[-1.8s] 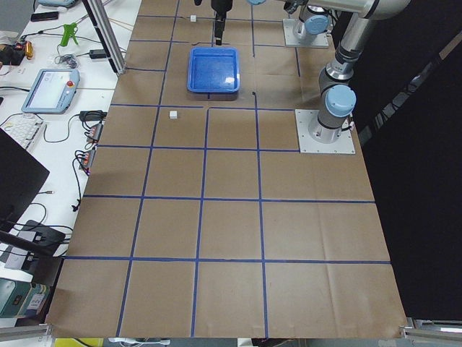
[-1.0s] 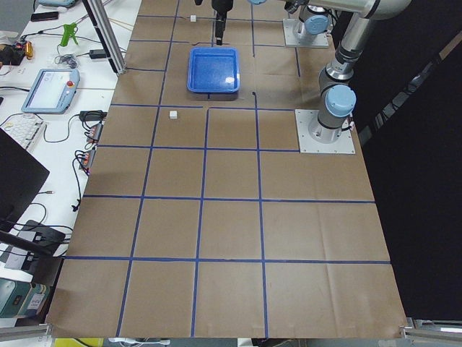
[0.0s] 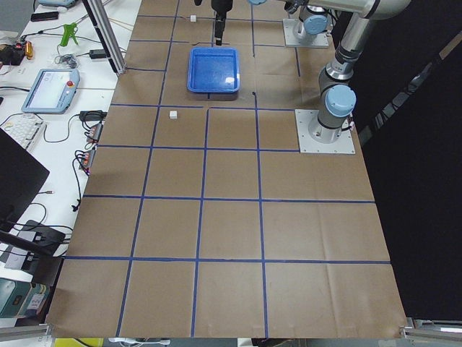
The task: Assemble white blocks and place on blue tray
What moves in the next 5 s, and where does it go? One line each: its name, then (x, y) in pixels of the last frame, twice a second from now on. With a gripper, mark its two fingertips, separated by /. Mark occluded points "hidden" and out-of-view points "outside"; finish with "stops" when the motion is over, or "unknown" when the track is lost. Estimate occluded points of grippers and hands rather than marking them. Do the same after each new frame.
robot's right gripper: outside outside outside outside outside (203, 10)/(189, 9) (206, 18)/(192, 17) (207, 21)/(194, 21) (204, 22)/(194, 21) (201, 22)/(195, 21) (197, 17)/(192, 16)

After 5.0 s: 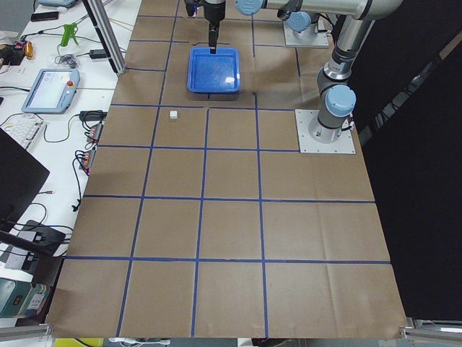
white block: (173, 114) (173, 114) (173, 114) (173, 114) (174, 110) (179, 102) (197, 81) (212, 67) (218, 70) stops
white block: (196, 15) (196, 6) (202, 5) (211, 9) (212, 11) (212, 12) hidden hidden hidden hidden hidden
robot's left gripper: (213, 54)/(216, 40) (188, 85)/(189, 70) (171, 112)/(173, 98) (171, 123)/(172, 110) (173, 121)/(173, 115) (175, 103)/(177, 98) (195, 75)/(200, 72) (211, 69)/(217, 68) (216, 71)/(222, 72) stops
robot's right gripper: (197, 16)/(192, 16) (198, 8)/(192, 7) (209, 8)/(203, 8) (216, 13)/(210, 13) stops

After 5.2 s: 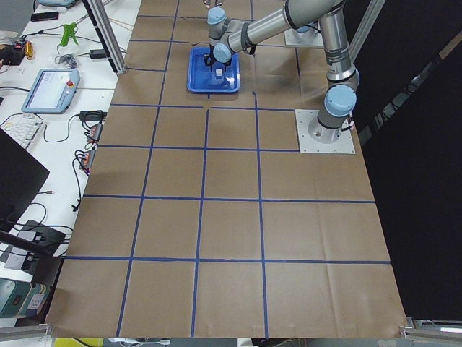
robot's left gripper: (209, 66)/(225, 66) (209, 55)/(226, 54) (211, 53)/(229, 49) (215, 46)/(228, 36) (219, 44)/(224, 32) stops
robot's right gripper: (217, 16)/(211, 16) (217, 17)/(210, 16) (215, 27)/(209, 26) (218, 45)/(212, 44) (219, 59)/(213, 58) (221, 65)/(214, 64) (222, 68)/(216, 67) stops

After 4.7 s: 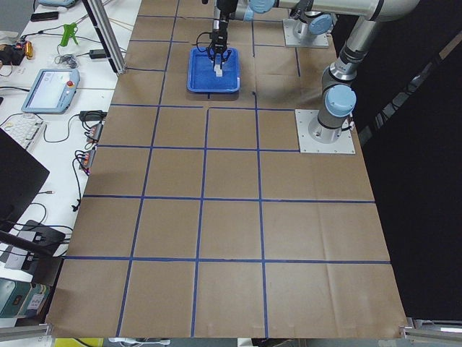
robot's right gripper: (221, 71)/(215, 70) (222, 71)/(216, 70) (222, 72)/(216, 71) (222, 72)/(216, 71) (223, 72)/(216, 71) (223, 72)/(216, 71) (225, 70)/(213, 69) (225, 62)/(210, 59) (226, 46)/(211, 43) (223, 26)/(212, 21) outside

